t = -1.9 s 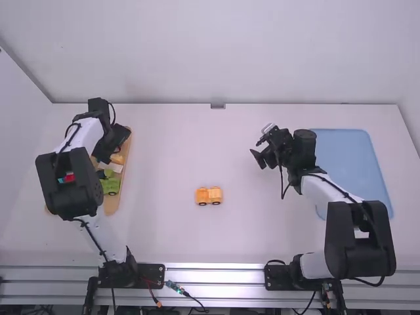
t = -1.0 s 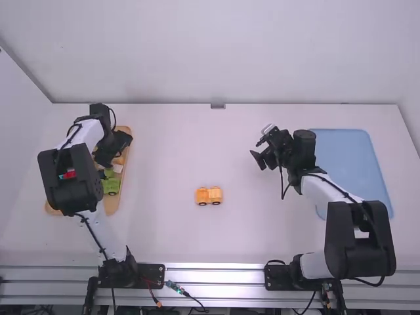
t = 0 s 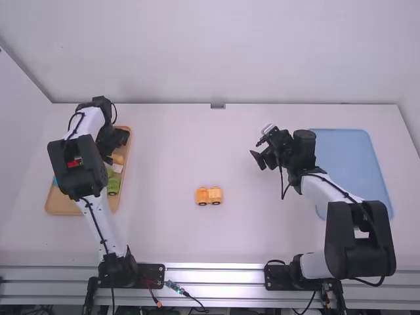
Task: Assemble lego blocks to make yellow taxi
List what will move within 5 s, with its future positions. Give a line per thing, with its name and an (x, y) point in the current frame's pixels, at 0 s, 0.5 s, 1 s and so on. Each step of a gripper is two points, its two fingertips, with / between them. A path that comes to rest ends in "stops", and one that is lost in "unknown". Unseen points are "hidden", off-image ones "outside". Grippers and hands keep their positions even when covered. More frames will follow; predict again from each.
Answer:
small yellow lego block: (117, 159) (117, 159) (117, 159) (117, 159) hidden (118, 156) (137, 156) (168, 156) (194, 156) hidden hidden
robot's left gripper: (110, 164)/(123, 146) (115, 163)/(123, 150) (117, 163)/(124, 152) (118, 163)/(124, 154) (120, 161)/(122, 158) (119, 164)/(121, 161) (113, 149)/(116, 146) (156, 129)/(160, 128) (197, 154)/(200, 158) (214, 161)/(215, 166) (212, 160)/(213, 164)
robot's right gripper: (251, 150)/(271, 133) (251, 151)/(271, 133) (251, 151)/(271, 133) (251, 151)/(271, 133) (251, 151)/(271, 134) (251, 151)/(271, 134) (251, 149)/(271, 133) (245, 143)/(265, 134) (232, 148)/(245, 141) (221, 161)/(232, 155) (216, 164)/(223, 160)

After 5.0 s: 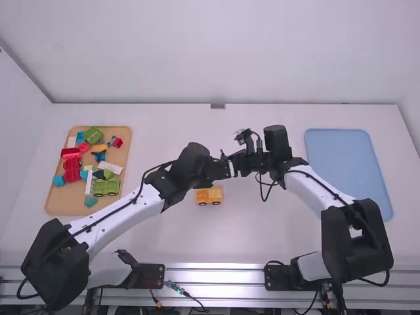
small yellow lego block: hidden hidden hidden hidden hidden hidden (226, 162) (228, 164) (221, 169) (224, 163) (223, 161)
robot's left gripper: (212, 160)/(213, 164) (213, 161)/(214, 165) (214, 162)/(215, 166) (215, 161)/(216, 166) (215, 161)/(216, 166) (216, 150)/(222, 178) (210, 147)/(219, 176) (200, 145)/(206, 176) (211, 152)/(213, 181) (213, 152)/(214, 182) (208, 137)/(213, 165)
robot's right gripper: (216, 164)/(223, 160) (216, 163)/(222, 159) (215, 163)/(221, 159) (216, 163)/(220, 160) (216, 163)/(219, 161) (217, 162)/(220, 160) (225, 163)/(228, 160) (228, 166)/(230, 160) (222, 173)/(223, 165) (224, 169)/(224, 160) (227, 164)/(227, 155)

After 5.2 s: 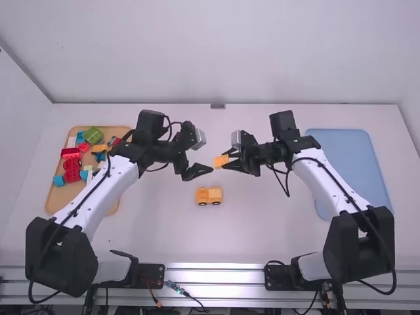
small yellow lego block: (221, 161) (215, 164) (216, 160) (215, 163) (214, 168) (213, 169) (213, 169) (213, 169) (215, 172) (214, 166) (216, 161)
robot's left gripper: (205, 142)/(212, 168) (207, 154)/(210, 179) (208, 150)/(210, 177) (211, 150)/(213, 179) (210, 160)/(212, 185) (212, 163)/(213, 179) (212, 166)/(213, 176) (212, 166)/(213, 174) (213, 169)/(213, 177) (213, 161)/(213, 170) (218, 157)/(217, 166)
robot's right gripper: (223, 165)/(223, 157) (216, 168)/(216, 160) (216, 166)/(217, 158) (219, 166)/(220, 159) (215, 173)/(215, 165) (215, 174)/(215, 165) (215, 174)/(215, 165) (215, 173)/(215, 164) (215, 182)/(215, 153) (233, 173)/(234, 145) (233, 174)/(230, 147)

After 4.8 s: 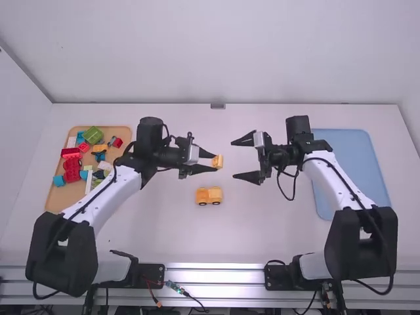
small yellow lego block: (217, 161) (215, 159) (215, 156) (217, 156) (219, 156) (220, 152) (219, 150) (209, 154) (197, 168) (185, 185) (185, 188)
robot's left gripper: (217, 158)/(216, 166) (214, 157)/(215, 165) (213, 153)/(215, 161) (219, 154)/(221, 162) (219, 153)/(221, 161) (216, 143)/(223, 173) (184, 136)/(195, 150) (155, 120)/(174, 139) (131, 115)/(153, 132) (112, 121)/(131, 141) (112, 119)/(130, 140)
robot's right gripper: (233, 175)/(231, 145) (228, 170)/(225, 143) (224, 166)/(220, 144) (222, 163)/(219, 147) (221, 160)/(220, 151) (220, 156)/(219, 148) (220, 153)/(223, 147) (211, 159)/(214, 152) (197, 169)/(198, 163) (183, 186)/(183, 180) (184, 189)/(185, 183)

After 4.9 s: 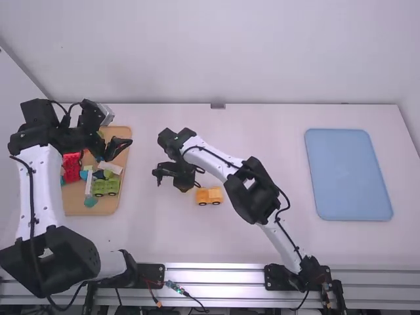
robot's left gripper: (112, 119)/(130, 141) (112, 119)/(131, 140) (112, 119)/(131, 141) (113, 119)/(131, 141) (112, 120)/(131, 141) (111, 115)/(130, 137) (128, 122)/(142, 146) (163, 150)/(169, 178) (172, 170)/(180, 196) (176, 179)/(182, 204) (181, 180)/(182, 206)
robot's right gripper: (184, 189)/(184, 183) (179, 198)/(180, 192) (181, 196)/(181, 190) (180, 196)/(181, 189) (181, 205)/(182, 182) (187, 195)/(186, 171) (212, 159)/(215, 134) (224, 169)/(232, 143) (223, 187)/(230, 161) (219, 192)/(223, 167) (219, 198)/(222, 172)

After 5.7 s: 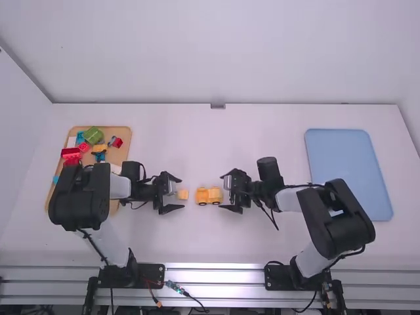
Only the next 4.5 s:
robot's left gripper: (182, 182)/(184, 206) (184, 183)/(185, 204) (190, 185)/(190, 201) (187, 186)/(187, 200) (187, 189)/(187, 201) (186, 187)/(187, 197) (182, 189)/(183, 199) (187, 187)/(187, 196) (187, 189)/(187, 195) (187, 186)/(187, 192)
robot's right gripper: (219, 205)/(221, 178) (217, 209)/(218, 182) (217, 209)/(218, 182) (217, 209)/(218, 182) (217, 209)/(218, 182) (216, 208)/(217, 182) (215, 207)/(215, 181) stops

